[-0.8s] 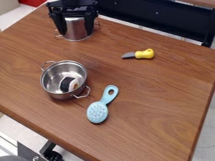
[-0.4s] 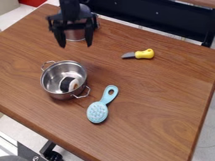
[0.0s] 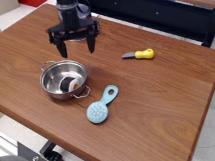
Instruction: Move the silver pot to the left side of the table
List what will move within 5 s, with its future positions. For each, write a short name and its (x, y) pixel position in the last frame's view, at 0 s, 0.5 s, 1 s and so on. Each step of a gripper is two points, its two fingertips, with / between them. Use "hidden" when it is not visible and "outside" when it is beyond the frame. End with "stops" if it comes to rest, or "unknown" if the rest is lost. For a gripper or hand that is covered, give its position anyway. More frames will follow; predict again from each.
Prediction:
shallow silver pot: (64, 80) (64, 80) (64, 80) (65, 80) (62, 77) (54, 68) (46, 59) (41, 50) (41, 51) (41, 54) (42, 56)
toy sushi roll: (69, 84) (69, 84) (69, 84) (70, 85) (67, 81) (56, 72) (46, 63) (40, 53) (38, 54) (37, 57) (36, 59)
black robot gripper: (66, 57)/(92, 53) (73, 67)/(97, 59) (81, 76)/(101, 66) (83, 79)/(94, 73) (80, 77)/(86, 75) (71, 69)/(77, 69) (62, 61)/(69, 64) (56, 59)/(60, 62) (54, 60)/(58, 63) (53, 62)/(58, 66) (52, 61)/(59, 64)

